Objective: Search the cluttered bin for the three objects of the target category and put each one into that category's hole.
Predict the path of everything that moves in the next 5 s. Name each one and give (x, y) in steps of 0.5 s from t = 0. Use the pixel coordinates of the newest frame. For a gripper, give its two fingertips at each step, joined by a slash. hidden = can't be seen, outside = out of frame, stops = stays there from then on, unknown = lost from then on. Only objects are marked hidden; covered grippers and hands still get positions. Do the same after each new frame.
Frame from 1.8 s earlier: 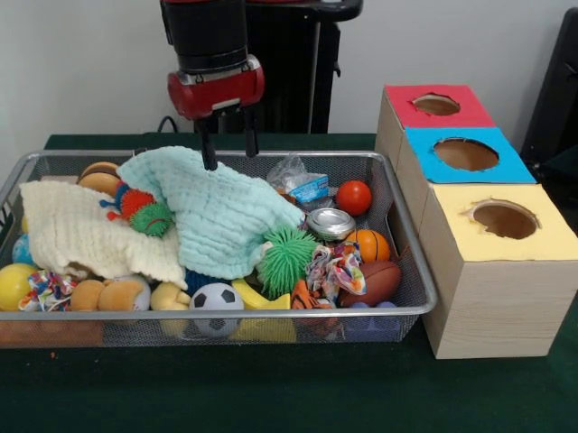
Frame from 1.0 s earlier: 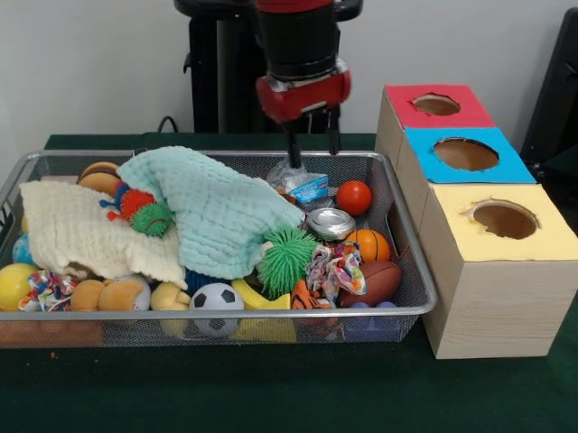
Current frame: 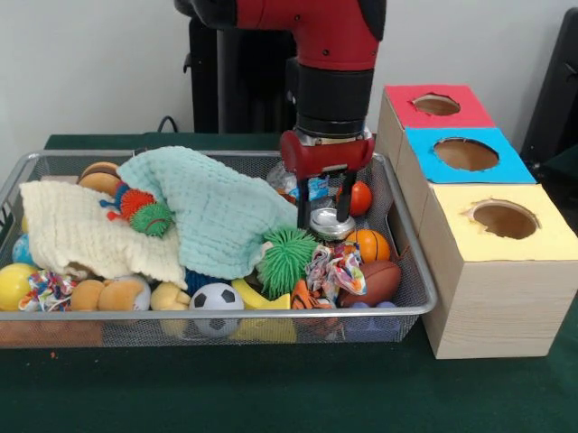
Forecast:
crumpled polka-dot paper: (335, 270) (334, 269) (338, 272) (340, 272) (340, 271) (340, 270) (340, 271) (340, 272) (340, 272) (337, 269) (325, 248)
robot gripper: (303, 229)/(342, 220) (263, 263)/(308, 253) (264, 269)/(310, 262) (280, 241)/(326, 237) (293, 235)/(338, 232) (300, 245)/(344, 242) (310, 248)/(353, 242) (324, 246)/(368, 238) (337, 253)/(384, 245) (320, 284)/(359, 275) (319, 265)/(334, 265)

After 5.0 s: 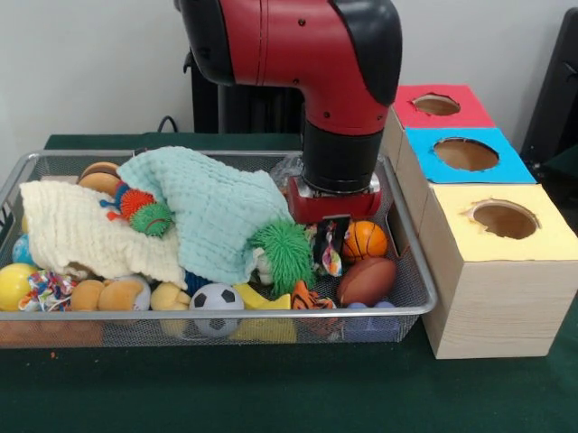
crumpled polka-dot paper: (325, 248) (323, 174) (360, 132) (453, 143) (496, 171) (498, 192) (495, 198) (488, 203) (499, 192) (508, 195) (514, 197)
green spiky ball: (284, 255) (296, 262) stops
robot gripper: (319, 265)/(334, 265) (326, 192)/(342, 191) (363, 146)/(384, 144) (458, 157)/(478, 155) (497, 192)/(516, 191) (494, 218)/(513, 218) (487, 224)/(506, 223) (444, 231)/(495, 228) (430, 226)/(486, 226) (399, 178)/(458, 178) (384, 143)/(445, 145)

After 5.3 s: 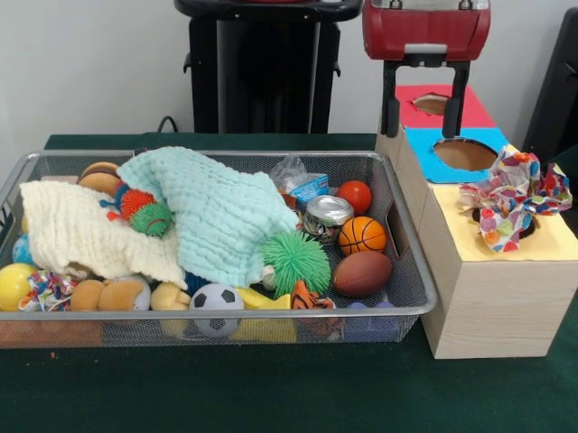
robot gripper: (389, 135)/(451, 137) (432, 124)/(466, 124) (477, 124)/(493, 124) (489, 141)/(504, 141) (463, 183)/(479, 184) (473, 188)/(488, 189) (478, 148)/(492, 149) (486, 113)/(501, 114) (509, 114)/(524, 114) (512, 149)/(527, 150) (485, 195)/(500, 197)

